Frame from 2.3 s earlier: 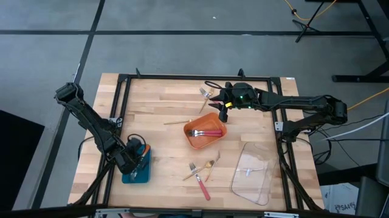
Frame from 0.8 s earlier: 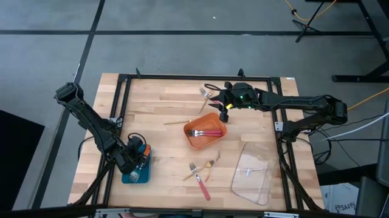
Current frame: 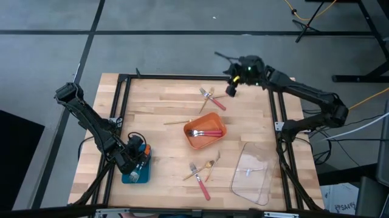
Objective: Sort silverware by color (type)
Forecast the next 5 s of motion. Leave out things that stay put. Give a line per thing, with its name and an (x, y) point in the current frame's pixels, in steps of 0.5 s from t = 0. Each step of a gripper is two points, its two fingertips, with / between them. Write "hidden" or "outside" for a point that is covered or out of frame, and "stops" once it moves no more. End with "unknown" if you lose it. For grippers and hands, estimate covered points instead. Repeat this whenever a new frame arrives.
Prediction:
gold fork: (224, 96) (224, 96) (224, 96) (224, 96) (224, 96) (224, 96) (224, 96) (224, 96) (226, 98) (228, 99) (232, 100)
robot's left gripper: (145, 157)/(147, 158) (145, 157)/(147, 158) (146, 157)/(148, 158) (146, 156)/(148, 157) (147, 156)/(149, 157) (147, 155)/(149, 156) (147, 155)/(149, 156) (147, 155)/(149, 156) (151, 152)/(153, 153) (158, 141)/(159, 141) (164, 127)/(166, 128)
robot's right gripper: (221, 76)/(223, 72) (222, 77)/(224, 74) (221, 85)/(222, 82) (217, 94)/(218, 91) (218, 95)/(218, 92) (218, 99)/(219, 96) (218, 100)/(219, 97) (218, 101)/(219, 98) (219, 100)/(219, 99) (220, 98)/(220, 98) (225, 100)/(225, 100)

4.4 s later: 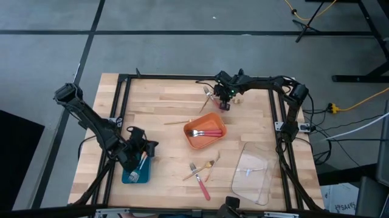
gold fork: (227, 99) (231, 100) (240, 103) (244, 100) (243, 111) (241, 129) (241, 145) (245, 157) (249, 169) (250, 174) (250, 176)
robot's left gripper: (157, 142)/(159, 143) (163, 128)/(165, 129) (167, 118)/(169, 120) stops
robot's right gripper: (220, 98)/(220, 98) (224, 99)/(224, 99) (235, 103)/(235, 103) (238, 98)/(238, 98) (236, 104)/(236, 104) (235, 126)/(235, 126) (239, 148)/(239, 148) (243, 165)/(244, 165) (249, 171)/(250, 170) stops

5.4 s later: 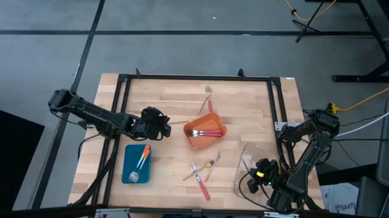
robot's left gripper: (168, 117)/(170, 118) (168, 117)/(170, 118) (168, 116)/(171, 118) (175, 113)/(177, 115) (177, 109)/(178, 112) (178, 118)/(179, 121) (177, 122)/(178, 125) (177, 122)/(177, 125) (176, 123)/(177, 123) (177, 122)/(177, 122) (179, 116)/(179, 117)
robot's right gripper: (248, 172)/(250, 170) (248, 172)/(251, 169) (252, 168)/(254, 165) (259, 156)/(261, 153) (258, 146)/(260, 143) (254, 136)/(257, 133) (252, 132)/(255, 129) (243, 137)/(245, 133) (234, 137)/(235, 133) (227, 133)/(228, 129) (223, 132)/(223, 128)

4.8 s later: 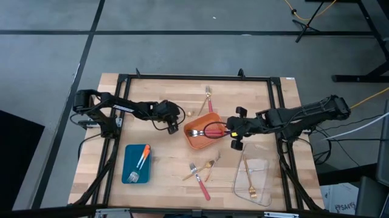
gold fork: (179, 118) (184, 113) (190, 114) (188, 123) (187, 131) (186, 135) (185, 136) (185, 136) stops
robot's left gripper: (178, 118)/(178, 118) (180, 112)/(180, 113) (188, 115)/(188, 115) (190, 125)/(190, 125) (189, 135)/(189, 135) (188, 141)/(188, 141) stops
robot's right gripper: (225, 132)/(225, 128) (218, 131)/(218, 126) (207, 121)/(207, 116) (198, 125)/(198, 121) (198, 128)/(197, 124) (195, 136)/(194, 133) (193, 140)/(193, 137) (193, 138)/(192, 135) (193, 132)/(192, 128) (192, 138)/(191, 134) (191, 136)/(190, 132)

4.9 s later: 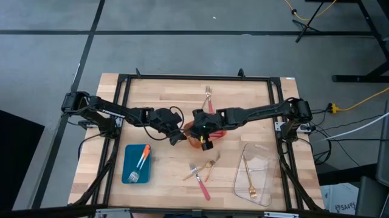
gold fork: (187, 133) (187, 133) (187, 133) (187, 133) (187, 133) (189, 133) (197, 132) (218, 130) (237, 139) (245, 152) (248, 164)
robot's left gripper: (187, 138)/(187, 138) (187, 138)/(187, 138) (187, 138)/(187, 138) (187, 138)/(187, 138) (187, 137)/(187, 138) (188, 134)/(188, 136) (190, 127)/(191, 129) (189, 124)/(191, 126) stops
robot's right gripper: (191, 136)/(190, 132) (192, 137)/(191, 133) (192, 135)/(191, 131) (191, 134)/(190, 132) (191, 134)/(191, 134) (194, 136)/(194, 136) (204, 134)/(204, 134) (224, 130)/(224, 130) (241, 142)/(241, 142) (246, 162)/(246, 162) (252, 171)/(252, 171)

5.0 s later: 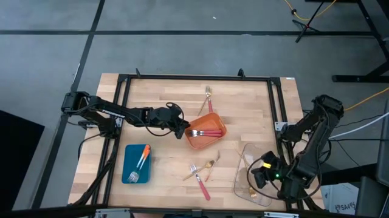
gold fork: (248, 164) (249, 167) (251, 168) (249, 170) (248, 172) (247, 173) stops
robot's right gripper: (252, 171)/(252, 171) (255, 174)/(255, 174) (265, 174)/(265, 174) (256, 169)/(256, 169) (253, 170)/(253, 170) (253, 173)/(253, 172) (252, 173)/(254, 172) (252, 173)/(254, 172) (254, 172)/(257, 170) (255, 169)/(257, 167) (248, 161)/(250, 159)

